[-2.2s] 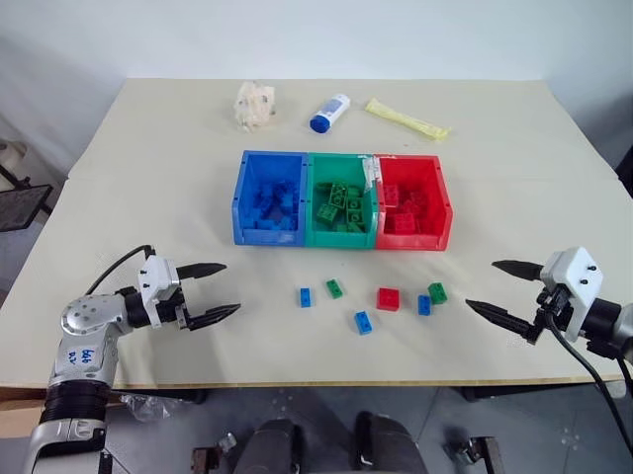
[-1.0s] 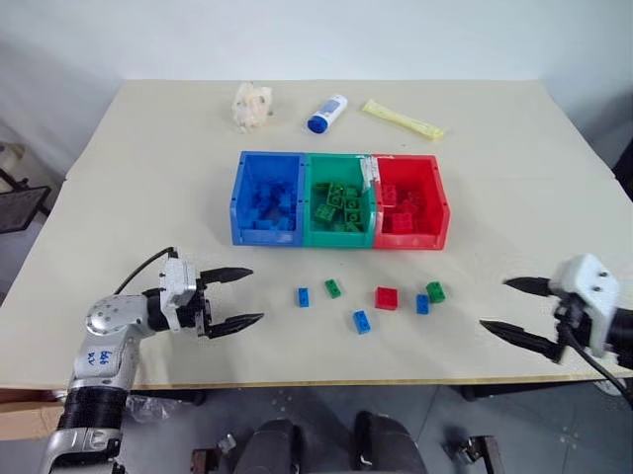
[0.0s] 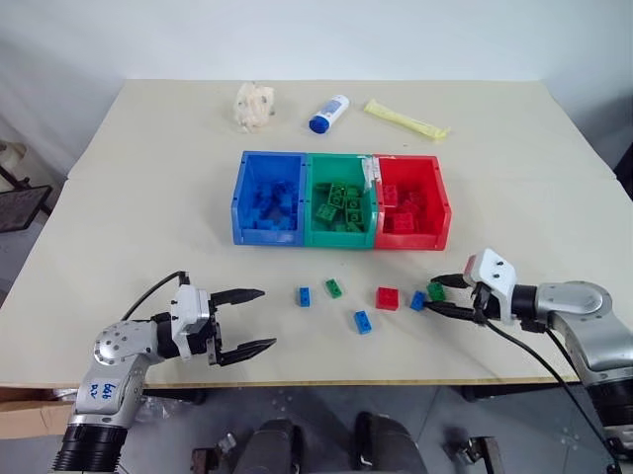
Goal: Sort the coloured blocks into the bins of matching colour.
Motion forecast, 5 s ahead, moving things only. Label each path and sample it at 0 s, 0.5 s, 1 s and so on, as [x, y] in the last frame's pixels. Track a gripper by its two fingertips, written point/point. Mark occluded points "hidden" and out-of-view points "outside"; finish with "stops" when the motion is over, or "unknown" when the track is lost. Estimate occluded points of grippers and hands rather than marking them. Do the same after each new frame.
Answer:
square green block: [436, 291] [404, 251] [348, 204] [338, 215] [341, 215] [340, 215] [338, 215] [335, 215] [332, 214] hidden [331, 215]
small blue block: [418, 301] [415, 300] [412, 299] [415, 300] [416, 300] [416, 300] [413, 289] [376, 246] [313, 203] [280, 203] [277, 202]
left gripper: [265, 293]/[277, 340] [269, 279]/[281, 324] [276, 265]/[287, 309] [270, 263]/[280, 307] [264, 271]/[272, 315] [268, 278]/[276, 323] [269, 280]/[278, 327] [271, 274]/[280, 321] [273, 269]/[282, 315] [272, 266]/[284, 312] [270, 271]/[281, 316]
right gripper: [430, 280]/[422, 303] [401, 241]/[393, 261] [363, 186]/[351, 218] [411, 227]/[397, 271] [458, 283]/[446, 326] [429, 281]/[420, 317] [413, 278]/[406, 301] [378, 235]/[372, 258] [319, 186]/[309, 216] [295, 171]/[275, 214] [327, 208]/[319, 255]

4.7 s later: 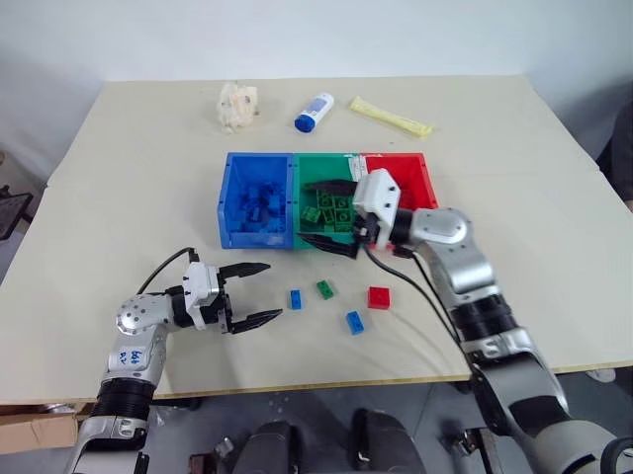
square red block: [379, 298] [383, 299] [387, 299] [388, 299] [389, 287] [424, 186] [405, 207] stops
small blue block: [354, 323] [358, 323] [362, 323] [363, 322] [362, 322] [360, 322] [360, 322] [361, 322] [363, 322] [355, 306] [335, 265]
left gripper: [271, 266]/[283, 311] [270, 274]/[280, 320] [269, 282]/[276, 328] [267, 288]/[274, 335] [266, 286]/[275, 334] [268, 275]/[276, 320] [269, 268]/[277, 313] [268, 266]/[274, 312] [270, 280]/[275, 328] [271, 288]/[278, 335] [272, 283]/[279, 330]
right gripper: [304, 186]/[296, 234] [342, 223]/[335, 269] [381, 261]/[374, 305] [390, 283]/[384, 314] [389, 276]/[382, 298] [428, 174]/[412, 195] [427, 188]/[408, 231] [457, 250]/[446, 297] [405, 286]/[400, 335] [353, 284]/[349, 326] [334, 248]/[330, 283]

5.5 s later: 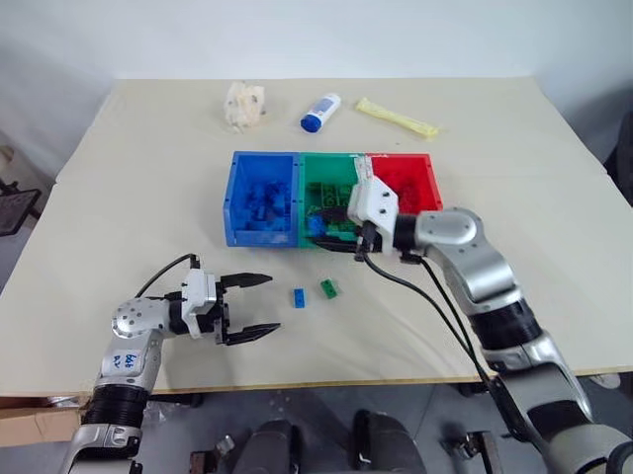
square green block: hidden [326, 215] [327, 215] [332, 215] [334, 215] [341, 215] [347, 215] [347, 215] [347, 215] [344, 214] [342, 214]
small blue block: [279, 200] [273, 202] [273, 202] [278, 202] [280, 201] [287, 201] [294, 200] [294, 200] [294, 199] [291, 199] [288, 199]
square red block: [403, 207] [395, 205] [397, 206] [402, 207] [403, 207] [411, 208] [416, 210] [417, 210] [417, 209] [414, 209] [412, 208]
small blue block: [315, 225] [268, 207] [256, 203] [261, 203] [263, 202] [270, 201] [277, 200] [277, 200] [277, 199] [274, 199] [271, 199]
small blue block: [299, 298] [294, 299] [295, 299] [299, 298] [300, 298] [305, 297] [311, 296] [307, 273] [294, 192] [283, 201] [279, 209]
left gripper: [273, 278]/[281, 324] [270, 269]/[280, 315] [258, 274]/[271, 317] [224, 299]/[241, 339] [228, 292]/[250, 333] [284, 283]/[300, 324] [309, 285]/[316, 309] [304, 263]/[311, 281] [287, 181]/[301, 199] [269, 169]/[294, 202] [229, 241]/[248, 281]
right gripper: [315, 212]/[311, 239] [296, 194]/[289, 237] [359, 222]/[351, 269] [425, 256]/[415, 297] [427, 256]/[417, 296] [417, 267]/[408, 309] [420, 270]/[408, 312] [433, 259]/[417, 299] [442, 231]/[419, 272] [441, 216]/[419, 259] [433, 232]/[418, 275]

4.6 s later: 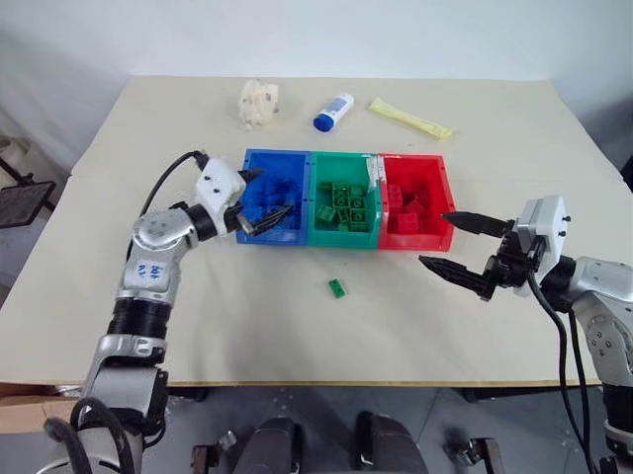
small green block: [336, 288] [335, 288] [334, 288] [336, 288] [345, 288] [345, 289] [343, 289] [342, 289] [347, 260] [352, 222] [351, 198]
left gripper: [265, 171]/[293, 207] [221, 259]/[236, 299] [223, 278]/[236, 323] [323, 274]/[337, 314] [349, 277]/[353, 295] [353, 248]/[352, 252] [338, 259]/[349, 288] [346, 268]/[361, 309] [346, 243]/[364, 278] [347, 208]/[367, 236] [348, 174]/[372, 201]
right gripper: [440, 214]/[418, 257] [431, 236]/[418, 279] [430, 246]/[423, 291] [426, 262]/[418, 308] [434, 264]/[422, 309] [437, 262]/[424, 307] [439, 265]/[425, 309] [439, 263]/[424, 307] [442, 257]/[425, 301] [447, 249]/[426, 293] [450, 243]/[427, 286]

